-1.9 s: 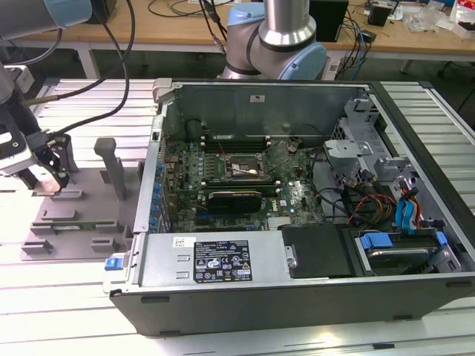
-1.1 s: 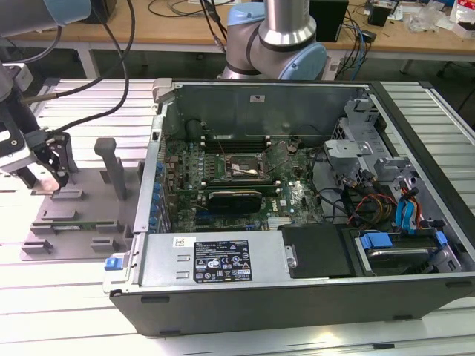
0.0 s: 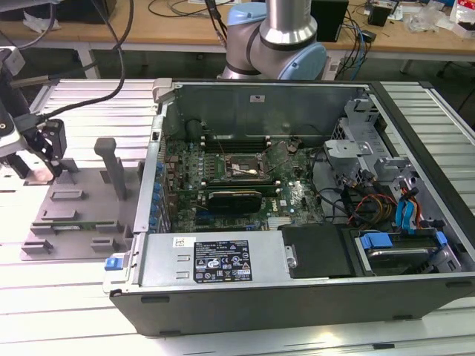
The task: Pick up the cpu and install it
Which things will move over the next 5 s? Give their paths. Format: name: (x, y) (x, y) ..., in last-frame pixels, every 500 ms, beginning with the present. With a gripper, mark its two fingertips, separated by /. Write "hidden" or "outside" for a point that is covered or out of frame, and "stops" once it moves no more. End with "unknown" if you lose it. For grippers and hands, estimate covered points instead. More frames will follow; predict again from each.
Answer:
square silver CPU chip: (39, 175) (35, 170) (32, 165) (30, 161) (27, 157) (24, 153) (22, 148) (17, 142) (14, 137) (11, 132) (7, 127)
gripper: (60, 175)/(33, 177) (58, 172)/(30, 174) (55, 167)/(26, 169) (52, 162)/(23, 164) (50, 159)/(20, 160) (47, 154)/(17, 156) (45, 150)/(14, 152) (42, 145)/(10, 147) (40, 141)/(8, 143) (37, 136)/(4, 138) (32, 128)/outside

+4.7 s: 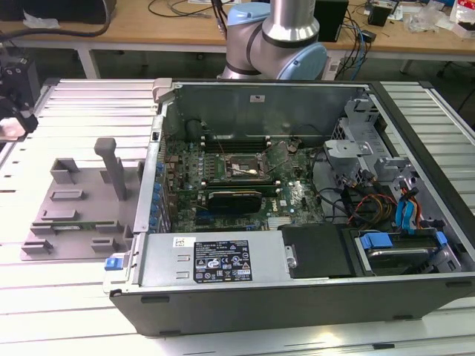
square silver CPU chip: (10, 130) (6, 125) (5, 121) (13, 121) (32, 121) (46, 121) (56, 121) (72, 121) (86, 120) (101, 120) (115, 120)
gripper: (35, 134)/(2, 135) (30, 125)/outside (31, 125)/outside (42, 125)/(9, 126) (58, 125)/(25, 126) (71, 124)/(38, 126) (80, 124)/(47, 126) (94, 124)/(62, 126) (109, 124)/(77, 125) (123, 124)/(91, 125) (135, 123)/(103, 125)

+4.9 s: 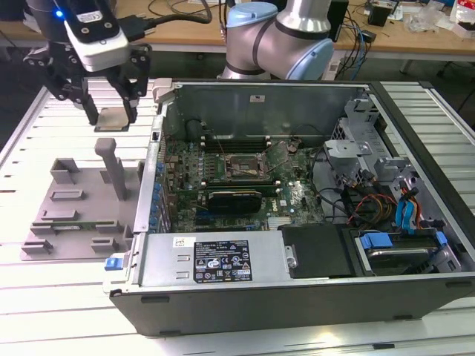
square silver CPU chip: (113, 120) (122, 120) (131, 120) (140, 119) (150, 119) (160, 119) (169, 119) (181, 119) (197, 119) (209, 119) (220, 119)
gripper: (133, 123)/(101, 125) (143, 123)/(111, 125) (152, 123)/(120, 125) (161, 123)/(129, 125) (169, 123)/(138, 125) (178, 123)/(147, 125) (188, 123)/(157, 124) (198, 123)/(167, 124) (212, 122)/(181, 124) (224, 122)/(193, 124) (235, 122)/(205, 124)

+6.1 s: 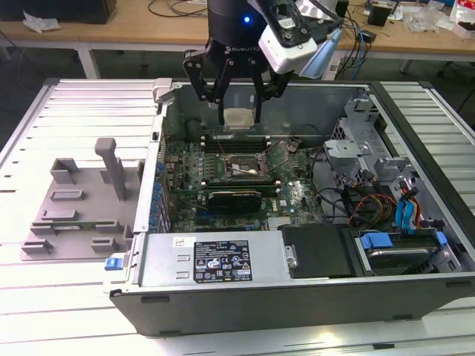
square silver CPU chip: (239, 119) (248, 120) (256, 121) (257, 124) (258, 123) (260, 119) (262, 119) (264, 120) (266, 122) (267, 125) (268, 127)
gripper: (252, 122)/(222, 124) (261, 122)/(232, 124) (269, 124)/(240, 125) (269, 127)/(241, 129) (270, 125)/(243, 126) (272, 122)/(245, 123) (274, 121)/(247, 123) (276, 123)/(250, 124) (277, 124)/(252, 126) (278, 127)/(253, 128) (279, 131)/(254, 132)

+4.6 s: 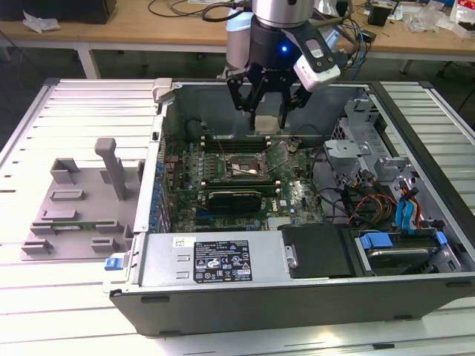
square silver CPU chip: (267, 125) (268, 128) (266, 130) (262, 131) stops
gripper: (278, 128)/(253, 129) (279, 131)/(254, 132) (278, 131)/(253, 133) (273, 133)/(249, 134) (273, 134)/(249, 135) (273, 134)/(249, 135) (273, 135)/(249, 135) stops

